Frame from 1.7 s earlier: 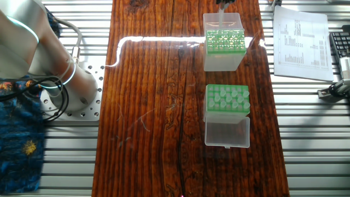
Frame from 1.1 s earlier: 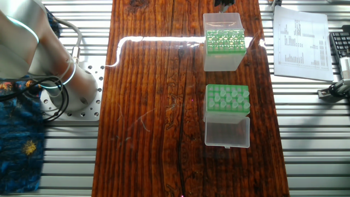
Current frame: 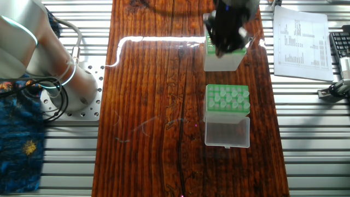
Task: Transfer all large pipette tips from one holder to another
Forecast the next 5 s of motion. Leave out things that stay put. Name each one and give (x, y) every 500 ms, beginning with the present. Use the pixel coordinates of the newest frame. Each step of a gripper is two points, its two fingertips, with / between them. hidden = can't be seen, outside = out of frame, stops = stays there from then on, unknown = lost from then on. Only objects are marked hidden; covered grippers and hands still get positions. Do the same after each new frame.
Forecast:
gripper: (219, 57)/(219, 57) (210, 65)/(213, 68) (203, 77)/(207, 82) (203, 79)/(207, 84) (203, 79)/(207, 84) (204, 82)/(206, 88) (209, 99)/(210, 105) stops

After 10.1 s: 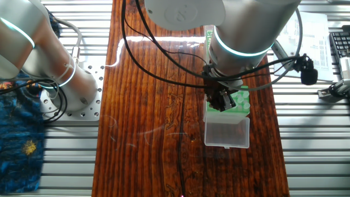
clear large pipette tip: (210, 107) (211, 106) (212, 105) (213, 103) (214, 102) (216, 99) (218, 94) (221, 85) (225, 71) (229, 50) (230, 38)
gripper: (210, 102)/(211, 104) (212, 100)/(213, 103) (215, 98)/(216, 100) (215, 95)/(217, 98) (217, 93)/(219, 96) (218, 89)/(220, 92) (220, 84)/(222, 87) (224, 73)/(226, 76) (231, 55)/(233, 58) (233, 32)/(235, 34) (233, 21)/(234, 24)

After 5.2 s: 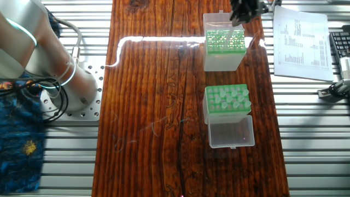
clear large pipette tip: (229, 36) (230, 35) (229, 36) (227, 30) (222, 16) (218, 13) (217, 15) (217, 16) stops
gripper: (231, 21)/(232, 24) (233, 20)/(234, 22) (231, 21)/(233, 23) (228, 19)/(230, 22) (225, 1)/(227, 3) outside/(221, 2) (217, 1)/(219, 3) (218, 2)/(219, 4) stops

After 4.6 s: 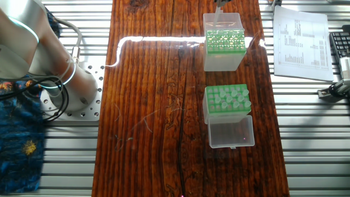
clear large pipette tip: (217, 17) (215, 18) (213, 20) (212, 30) (211, 40) stops
gripper: (216, 3)/(218, 5) (215, 3)/(217, 6) (213, 6)/(215, 8) (213, 9)/(215, 12) (212, 8)/(215, 13) (212, 10)/(216, 15) (214, 16)/(217, 21) (214, 16)/(217, 21) (215, 16)/(218, 21) (215, 18)/(219, 23) (225, 42)/(229, 47)

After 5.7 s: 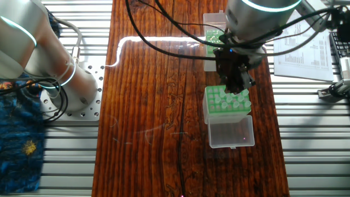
gripper: (223, 83)/(227, 89) (222, 89)/(225, 95) (220, 88)/(223, 94) (218, 90)/(220, 96) (216, 93)/(218, 99) (217, 95)/(218, 101) (215, 95)/(217, 101) stops

